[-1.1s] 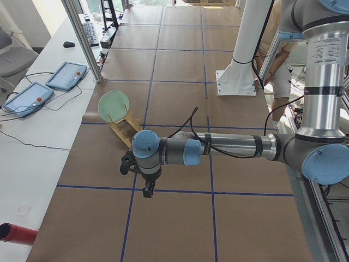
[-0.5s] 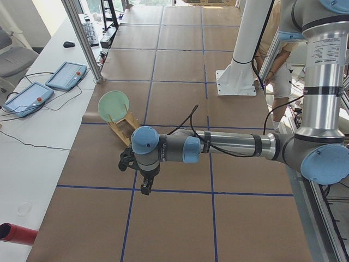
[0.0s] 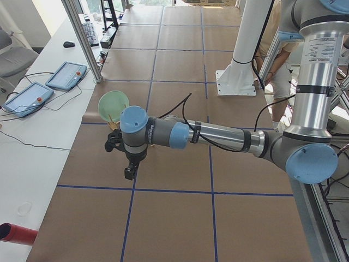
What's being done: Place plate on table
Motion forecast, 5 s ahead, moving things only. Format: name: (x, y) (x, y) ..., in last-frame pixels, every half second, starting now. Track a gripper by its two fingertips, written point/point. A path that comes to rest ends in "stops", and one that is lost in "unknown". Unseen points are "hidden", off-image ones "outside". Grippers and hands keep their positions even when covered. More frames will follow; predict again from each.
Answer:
light green plate: (113, 106) (113, 106) (113, 106) (113, 106) (113, 106) (113, 106) (113, 104) (111, 97) (110, 90) (112, 71) (135, 68)
black robot gripper: (129, 180)/(130, 177) (110, 150)/(112, 148) (94, 123)/(96, 121) (99, 114)/(101, 112) (104, 105)/(107, 102) (107, 102)/(109, 100) (107, 99)/(110, 97) (108, 90)/(110, 87) (108, 80)/(111, 77) (110, 61)/(113, 58) (129, 56)/(133, 53)

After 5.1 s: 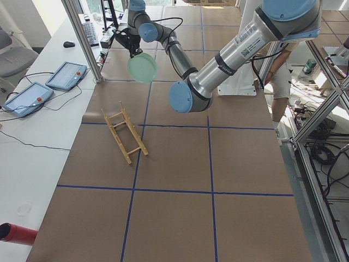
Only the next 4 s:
light green plate: (142, 68) (164, 86) (178, 98) (179, 100) stops
black robot gripper: (135, 56)/(139, 53) (155, 78)/(158, 75) (163, 90)/(165, 88) (152, 87)/(153, 84) (140, 84)/(141, 81) (137, 122)/(138, 119) (140, 179)/(140, 176) (144, 208)/(144, 205) (147, 208)/(147, 205)

